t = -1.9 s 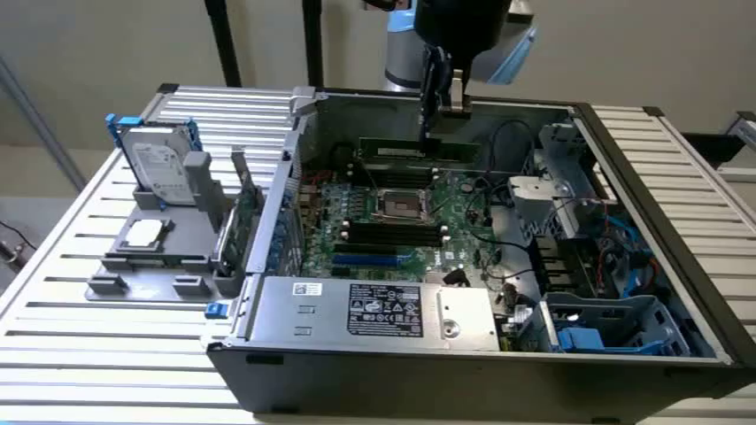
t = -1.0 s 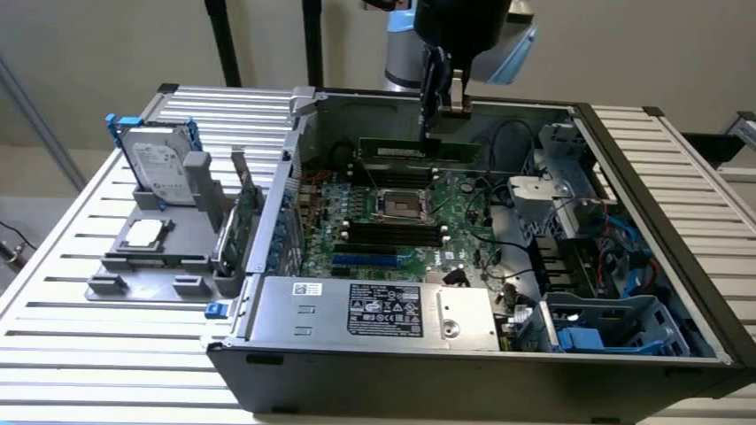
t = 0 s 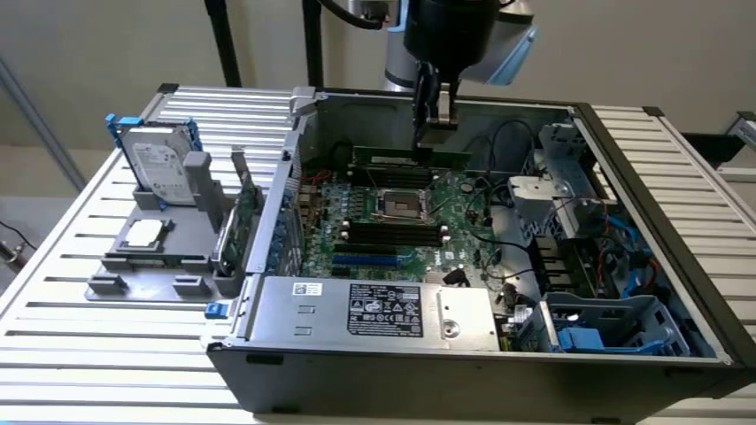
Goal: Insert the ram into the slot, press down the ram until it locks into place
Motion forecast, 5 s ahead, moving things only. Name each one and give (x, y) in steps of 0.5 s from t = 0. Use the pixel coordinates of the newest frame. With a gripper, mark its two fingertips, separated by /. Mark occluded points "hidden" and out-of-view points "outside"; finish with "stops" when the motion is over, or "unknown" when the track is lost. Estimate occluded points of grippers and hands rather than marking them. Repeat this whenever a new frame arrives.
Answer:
green RAM stick: (411, 159) (409, 165) (406, 170) (406, 175) (405, 181) (405, 187) (405, 192) (404, 197) (404, 203) (403, 208) (401, 213)
gripper: (422, 149)/(422, 150) (418, 154)/(419, 155) (416, 160)/(416, 161) (415, 165)/(415, 167) (414, 171)/(414, 173) (413, 177)/(413, 178) (412, 182)/(412, 184) (411, 187)/(411, 189) (410, 193)/(410, 194) (409, 198)/(409, 199) (407, 202)/(408, 204)

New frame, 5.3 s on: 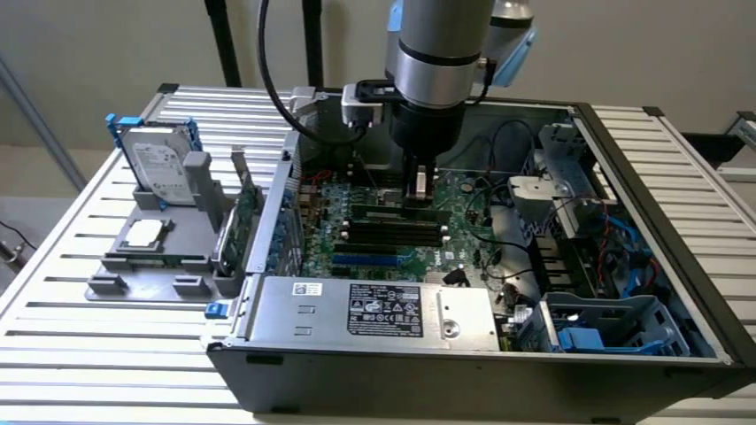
green RAM stick: (400, 216) (399, 220) (398, 224) (398, 227) (397, 229) stops
gripper: (407, 205)/(407, 207) (406, 210)/(406, 211) (405, 213)/(405, 215) (404, 217)/(404, 218) (403, 220)/(403, 222) stops

